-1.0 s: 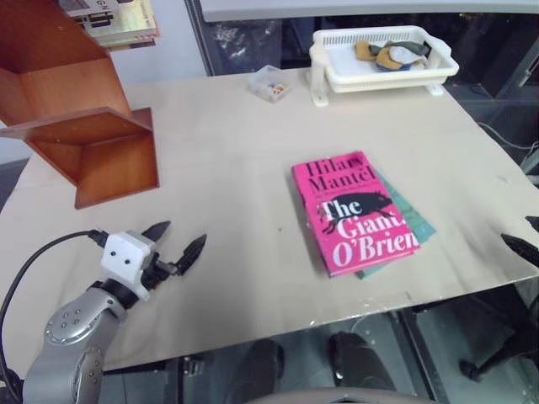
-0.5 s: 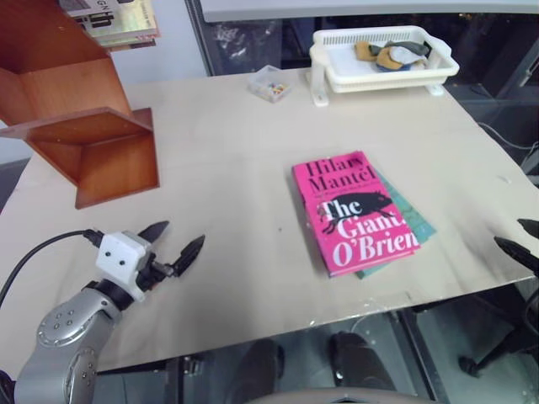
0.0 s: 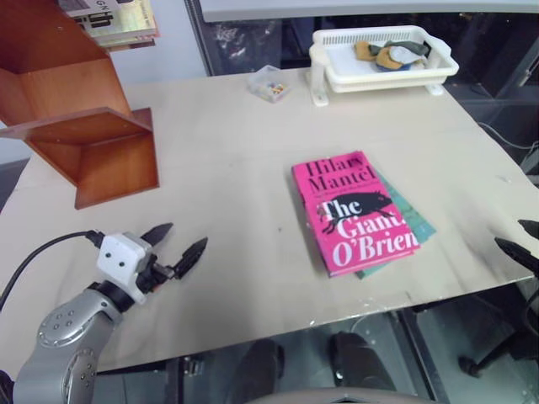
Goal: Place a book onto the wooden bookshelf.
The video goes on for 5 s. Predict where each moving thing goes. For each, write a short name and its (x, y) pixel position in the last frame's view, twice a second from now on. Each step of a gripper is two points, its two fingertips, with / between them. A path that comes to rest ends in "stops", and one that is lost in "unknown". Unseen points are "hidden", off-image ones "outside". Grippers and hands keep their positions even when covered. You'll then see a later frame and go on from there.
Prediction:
pink book: (355, 212) (355, 212) (355, 212) (360, 211) (367, 210) (369, 206) (349, 176) (289, 104) (259, 70) (180, 73) (113, 77)
left gripper: (174, 223)/(208, 237) (205, 204)/(233, 225) (284, 194)/(298, 214) (312, 203)/(320, 206) (330, 209)/(334, 191) (326, 206)/(330, 194) (311, 182)/(316, 177) (261, 116)/(272, 119) (238, 67)/(249, 80) (173, 66)/(179, 84) (95, 71)/(101, 89)
right gripper: (518, 221)/(494, 238) (506, 211)/(489, 228) (483, 226)/(470, 255) (485, 226)/(471, 256) (488, 224)/(472, 255) (490, 220)/(472, 250) (485, 206)/(469, 236) (452, 168)/(448, 197) (425, 152)/(430, 180) (423, 135)/(424, 157) (416, 128)/(417, 151)

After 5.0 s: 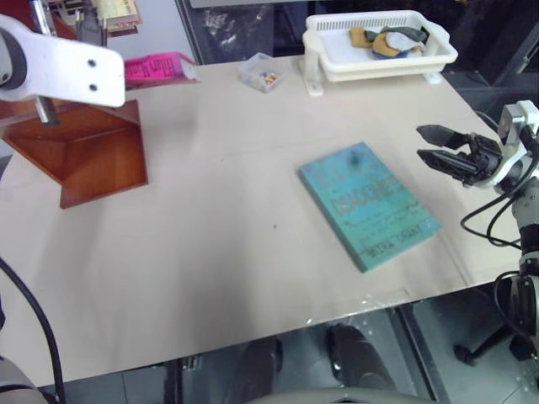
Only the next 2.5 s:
pink book: (113, 77) (57, 87) (67, 93) (67, 93) (70, 94) (75, 95)
left gripper: (95, 71)/(101, 89) (47, 77)/(53, 96) (36, 82)/(43, 104) (16, 78)/(48, 109) (85, 134)/(117, 167) (202, 211)/(230, 242)
right gripper: (416, 128)/(417, 151) (419, 131)/(420, 156) (424, 134)/(426, 158) (421, 137)/(424, 167) (423, 160)/(425, 190) (436, 190)/(435, 220)

